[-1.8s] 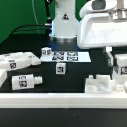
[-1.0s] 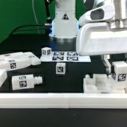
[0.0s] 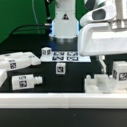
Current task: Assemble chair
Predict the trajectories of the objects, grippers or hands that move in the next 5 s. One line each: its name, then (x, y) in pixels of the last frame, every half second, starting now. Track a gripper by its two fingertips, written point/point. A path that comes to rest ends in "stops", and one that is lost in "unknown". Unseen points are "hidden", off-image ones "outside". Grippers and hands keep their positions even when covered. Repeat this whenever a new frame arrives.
gripper: (111, 73)/outside (108, 72)/outside (109, 72)/outside (114, 71)/outside (116, 71)/outside (116, 71)/outside (116, 70)/(126, 72) (119, 69)/(126, 73) (111, 69)/outside (114, 70)/outside (114, 72)/outside

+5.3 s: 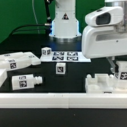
white threaded chair leg: (122, 77) (121, 77) (121, 77) (121, 77) (120, 77) (120, 78) (120, 78) (121, 78) (120, 77) (119, 77) (119, 77)
gripper: (115, 71)/outside (117, 71)/outside (117, 70)/outside (120, 70)/outside (120, 69)/outside (109, 70)/outside (107, 72)/outside (112, 72)/outside (115, 72)/(126, 73) (115, 71)/(125, 73) (118, 70)/(124, 74)

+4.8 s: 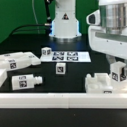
gripper: (116, 71)/(124, 74) (119, 70)/(123, 74) (117, 68)/(126, 77) (109, 69)/outside (107, 71)/outside (105, 72)/outside (112, 72)/(124, 71) (113, 71)/(124, 72) (114, 71)/(124, 73) (116, 70)/(123, 73) (119, 70)/(122, 74)

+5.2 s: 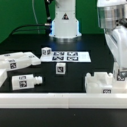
white threaded chair leg: (120, 77) (120, 77) (120, 77) (120, 77) (119, 77) (118, 77) (118, 77) (119, 77) (118, 77) (115, 78) (115, 78)
white chair seat: (106, 84) (106, 84) (106, 84) (106, 84) (106, 84) (106, 84) (106, 84) (105, 84) (104, 84) (102, 84) (101, 85)
gripper: (119, 70)/(122, 74) (108, 68)/(124, 76) (109, 69)/outside (106, 72)/outside (113, 72)/(124, 71) (113, 71)/(123, 72) (114, 70)/(122, 73) (117, 70)/(121, 74) (118, 70)/(118, 74) (118, 68)/(118, 77) (111, 62)/(112, 70)

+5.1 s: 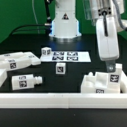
gripper: (111, 61)/(112, 70) (110, 62)/(112, 71) (94, 61)/(101, 67) (92, 62)/(102, 67) (58, 64)/(73, 66) (54, 65)/(69, 67) (35, 65)/(48, 68) (29, 68)/(41, 71) (23, 70)/(32, 75) (22, 76)/(31, 82) (25, 79)/(30, 82)

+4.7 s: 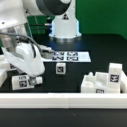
white threaded chair leg: (26, 82) (26, 82) (32, 78) (34, 77) (38, 74) (41, 73) (41, 75) stops
gripper: (23, 78)/(32, 84) (25, 79)/(29, 82) (33, 75)/(39, 77) (30, 76)/(39, 76) (34, 74)/(43, 73) (37, 73)/(45, 72) (32, 73)/(50, 72) (32, 73)/(51, 71) (33, 73)/(53, 71) (30, 76)/(49, 73) (27, 72)/(46, 70)

